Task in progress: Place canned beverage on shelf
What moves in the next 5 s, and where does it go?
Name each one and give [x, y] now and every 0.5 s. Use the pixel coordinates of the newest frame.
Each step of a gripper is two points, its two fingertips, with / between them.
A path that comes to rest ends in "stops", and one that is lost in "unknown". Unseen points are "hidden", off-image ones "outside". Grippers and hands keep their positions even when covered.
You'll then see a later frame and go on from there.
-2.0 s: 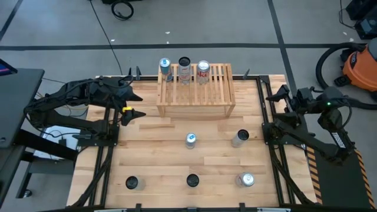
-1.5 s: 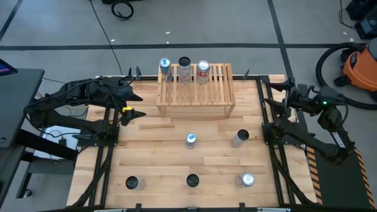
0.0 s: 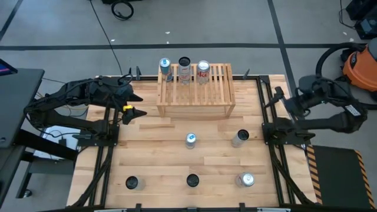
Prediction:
clear can with black lid: [240, 138] [240, 138] [240, 138] [240, 138] [240, 138] [240, 138] [240, 136] [236, 120] [229, 99] [227, 85] [224, 80]
robot's right gripper: [270, 127]/[261, 110] [276, 130]/[266, 114] [261, 138]/[253, 123] [249, 138]/[247, 124] [243, 144]/[241, 130] [241, 146]/[239, 133] [241, 143]/[240, 133] [239, 125]/[238, 114] [230, 104]/[231, 93] [226, 90]/[227, 79] [224, 81]/[225, 70]

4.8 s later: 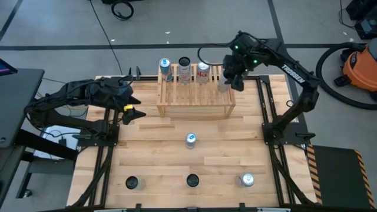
clear can with black lid: [225, 81] [223, 77] [223, 74] [223, 73] [224, 73] stops
robot's right gripper: [224, 84]/[225, 74] [223, 78]/[224, 68] [223, 74]/[225, 65] [223, 75]/[224, 65] [223, 73]/[224, 62] [223, 73]/[225, 61] [223, 72]/[224, 60] [223, 69]/[225, 58] [223, 63]/[225, 51] [222, 55]/[230, 46] [221, 52]/[231, 45]

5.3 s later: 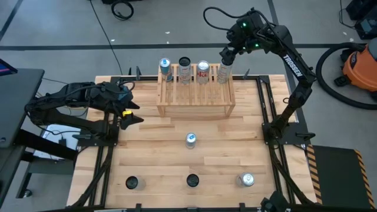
robot's right gripper: [219, 54]/[228, 46] [222, 59]/[232, 53] [221, 61]/[232, 56] [223, 62]/[235, 57] [222, 63]/[233, 58] [222, 65]/[233, 59] [222, 65]/[231, 61] [223, 67]/[231, 61] [223, 68]/[228, 60] stops

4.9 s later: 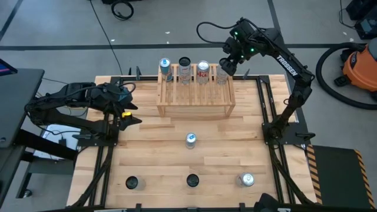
robot's left gripper: [138, 109]/[142, 121] [138, 109]/[142, 121] [138, 109]/[142, 121] [140, 108]/[143, 121] [144, 105]/[145, 121] [145, 105]/[144, 121] [141, 107]/[140, 123] [140, 107]/[139, 124] [137, 109]/[136, 125] stops
robot's right gripper: [221, 69]/[227, 61] [221, 69]/[228, 60] [222, 69]/[229, 58] [227, 66]/[234, 55] [224, 85]/[227, 73] [209, 108]/[212, 93] [195, 127]/[201, 112] [188, 140]/[196, 127] [180, 146]/[188, 131] [190, 148]/[196, 134] [184, 159]/[186, 143]

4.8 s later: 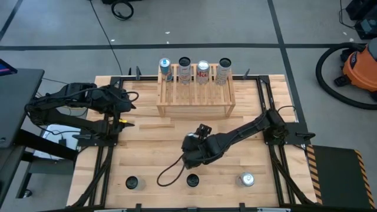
slim blue and silver can: [190, 141] hidden [190, 141] [190, 141] [190, 141] [190, 141] [190, 141] [189, 141] [184, 133] [179, 121] [176, 108]
robot's right gripper: [190, 148]/[196, 134] [180, 160]/[176, 143] [195, 135]/[192, 118] [201, 133]/[201, 117] [196, 141]/[195, 127] [192, 145]/[192, 132] [189, 147]/[189, 134] [187, 143]/[188, 134] [182, 138]/[183, 129] [174, 117]/[176, 108] [172, 95]/[174, 85]

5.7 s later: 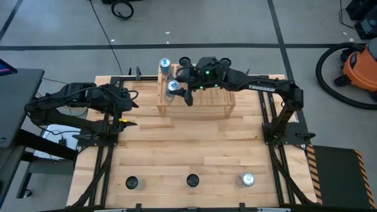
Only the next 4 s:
robot's left gripper: [139, 108]/[137, 124] [139, 108]/[138, 124] [139, 108]/[138, 124] [139, 107]/[138, 124] [139, 107]/[138, 124] [139, 108]/[138, 124] [139, 108]/[138, 124] [141, 107]/[139, 124] [151, 97]/[153, 114]
robot's right gripper: [169, 91]/[171, 81] [169, 93]/[170, 83] [167, 90]/[169, 81] [167, 92]/[168, 82] [166, 94]/[167, 84] [166, 94]/[167, 82] [163, 91]/[165, 79] [166, 95]/[167, 81] [184, 102]/[183, 87]

